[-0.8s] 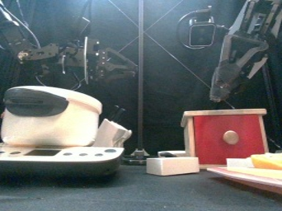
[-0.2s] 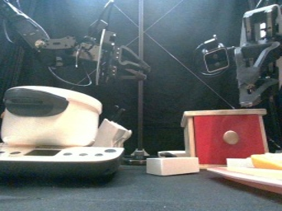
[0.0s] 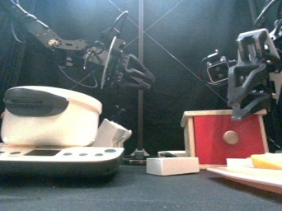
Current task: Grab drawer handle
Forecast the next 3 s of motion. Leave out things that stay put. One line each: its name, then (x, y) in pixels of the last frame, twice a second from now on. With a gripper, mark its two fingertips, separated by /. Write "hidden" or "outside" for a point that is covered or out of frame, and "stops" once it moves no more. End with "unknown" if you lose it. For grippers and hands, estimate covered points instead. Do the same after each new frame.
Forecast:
wooden box with red drawer: (225, 139) (219, 140) stops
left gripper: (154, 79)/(149, 88) (170, 84)/(164, 94) (189, 95)/(181, 107) (208, 112)/(198, 124) (220, 125)/(208, 138) (226, 128)/(211, 144) (231, 126)/(215, 145)
right gripper: (231, 105)/(234, 119) (206, 109)/(209, 118) (195, 82)/(197, 92) (204, 97)/(207, 104) (210, 107)/(213, 112) (211, 109)/(214, 113) (212, 109)/(215, 113)

